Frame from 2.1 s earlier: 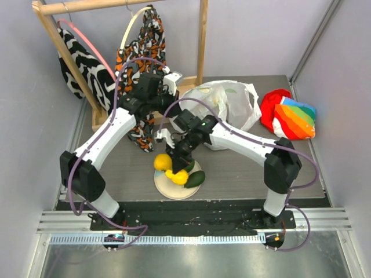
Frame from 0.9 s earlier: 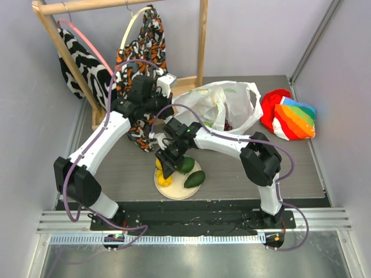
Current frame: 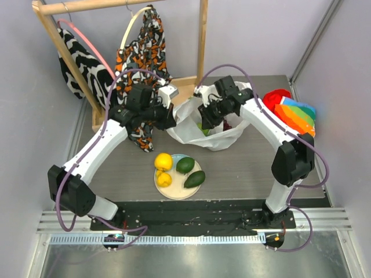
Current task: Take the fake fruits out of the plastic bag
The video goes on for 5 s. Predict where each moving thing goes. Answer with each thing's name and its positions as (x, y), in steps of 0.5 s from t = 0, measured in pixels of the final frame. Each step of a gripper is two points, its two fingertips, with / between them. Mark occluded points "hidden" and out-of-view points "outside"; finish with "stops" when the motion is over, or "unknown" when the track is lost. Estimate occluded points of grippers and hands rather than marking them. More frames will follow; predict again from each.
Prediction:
white plastic bag: (210, 116) (208, 120) (210, 120) (210, 119) (210, 120) (209, 119) (213, 112) (209, 112) (206, 114) (206, 114) (198, 122)
bumpy light green fruit: (203, 128) (205, 129) (205, 129) (205, 129) (209, 122) (212, 127) (187, 173) (179, 183) (178, 183) (178, 185) (178, 187)
robot's left gripper: (176, 124)/(176, 124) (172, 135)/(172, 135) (174, 131)/(174, 131) (174, 133)/(174, 133) (174, 133)/(174, 133) (176, 121)/(176, 121) (170, 117)/(170, 117) (161, 119)/(161, 119) (159, 120)/(159, 120) (160, 120)/(161, 120) (160, 133)/(160, 133)
robot's right gripper: (203, 128)/(205, 126) (218, 145)/(220, 142) (203, 127)/(211, 122) (199, 127)/(212, 121) (201, 128)/(210, 123) (211, 125)/(218, 116) (186, 177)/(185, 165) (179, 184)/(177, 172) (177, 183)/(175, 171) (177, 179)/(174, 160) (199, 124)/(203, 110)

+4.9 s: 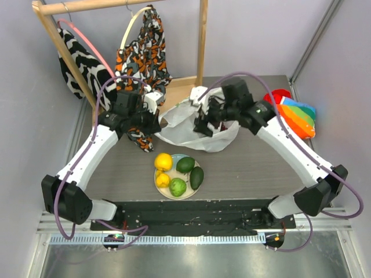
white plastic bag: (199, 122) (195, 123) (197, 127) (200, 127) (200, 127) (201, 125) (205, 121) (210, 117) (208, 118) (207, 119) (200, 122)
dark purple round fruit: hidden hidden (207, 142) (206, 142) (206, 141) (202, 138) (193, 152) (184, 165) (174, 173) stops
bunch of red grapes: (223, 127) hidden hidden (223, 136) (224, 135) (224, 135) hidden hidden hidden hidden hidden
robot's left gripper: (160, 129)/(160, 129) (159, 140)/(159, 140) (158, 145)/(158, 145) (159, 145)/(159, 145) (160, 144)/(160, 144) (161, 139)/(161, 139) (175, 97)/(175, 97) (167, 104)/(167, 104) (162, 109)/(162, 109) (163, 114)/(163, 114) (163, 128)/(163, 128)
robot's right gripper: (193, 131)/(198, 113) (213, 152)/(216, 143) (211, 141)/(215, 131) (201, 145)/(209, 137) (204, 153)/(213, 145) (201, 130)/(209, 122) (198, 136)/(202, 123) (186, 167)/(186, 156) (176, 176)/(174, 165) (181, 167)/(180, 149) (210, 131)/(217, 119)

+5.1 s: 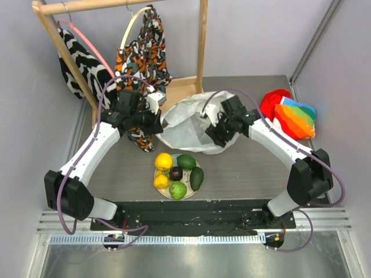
white plastic bag: (199, 123) (199, 135) (199, 136) (199, 131) (206, 103) (214, 123) (212, 115) (213, 114) (225, 109) (221, 108) (223, 112)
bunch of red grapes: hidden (217, 149) (219, 145) (220, 139) (223, 107) (229, 130) (226, 126) hidden (235, 100) (224, 100) (224, 103)
robot's left gripper: (162, 130)/(162, 130) (150, 149)/(150, 149) (153, 145)/(153, 145) (155, 139)/(155, 139) (173, 110)/(174, 110) (169, 120)/(182, 135) (203, 121)/(207, 145) (208, 129)/(208, 133) (209, 150)/(209, 150) (215, 142)/(215, 142) (217, 125)/(218, 129)
robot's right gripper: (216, 143)/(223, 132) (231, 160)/(238, 148) (218, 145)/(226, 134) (222, 139)/(222, 139) (229, 101)/(229, 101) (234, 130)/(234, 130) (226, 128)/(227, 127) (226, 128)/(226, 128) (244, 94)/(244, 94) (233, 91)/(233, 91) (229, 108)/(229, 108)

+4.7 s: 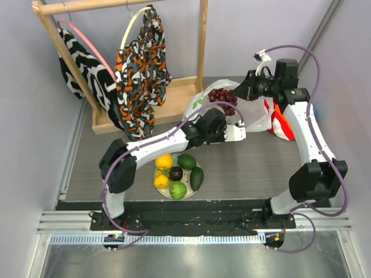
white plastic bag: (227, 108) (219, 115) (214, 120) (211, 118) (211, 116) (212, 118) (213, 120) (213, 120) (213, 118) stops
bunch of red grapes: (224, 101) (224, 104) (209, 124) (192, 151) (187, 156) (182, 149) (176, 141) (174, 141) (175, 153) (175, 164) (168, 171)
robot's left gripper: (219, 133)/(219, 134) (216, 115)/(220, 132) (144, 64)/(164, 81) (121, 83)/(142, 94) (110, 92)/(131, 101) (106, 97)/(128, 106) (107, 98)/(128, 106) (104, 98)/(125, 105) (102, 99)/(124, 106) (105, 100)/(126, 106) (110, 99)/(129, 106)
robot's right gripper: (232, 93)/(232, 93) (230, 107)/(230, 107) (220, 104)/(220, 104) (197, 139)/(197, 139) (193, 146)/(193, 146) (190, 147)/(190, 147) (186, 142)/(186, 141) (178, 132)/(178, 132) (176, 150)/(176, 150) (177, 156)/(178, 156) (178, 172)/(179, 161)

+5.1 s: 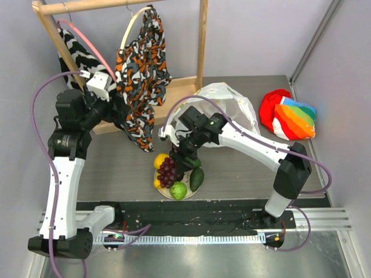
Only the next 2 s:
white plastic bag: (213, 116) (212, 117) (219, 117) (235, 109) (243, 103)
robot's left gripper: (111, 99)/(130, 106) (113, 99)/(132, 105) (112, 97)/(131, 103) (112, 104)/(131, 111) (100, 131)/(122, 134)
robot's right gripper: (178, 172)/(179, 160) (193, 146)/(197, 135) (216, 152)/(220, 143) (225, 131)/(238, 122) (232, 152)/(248, 142)

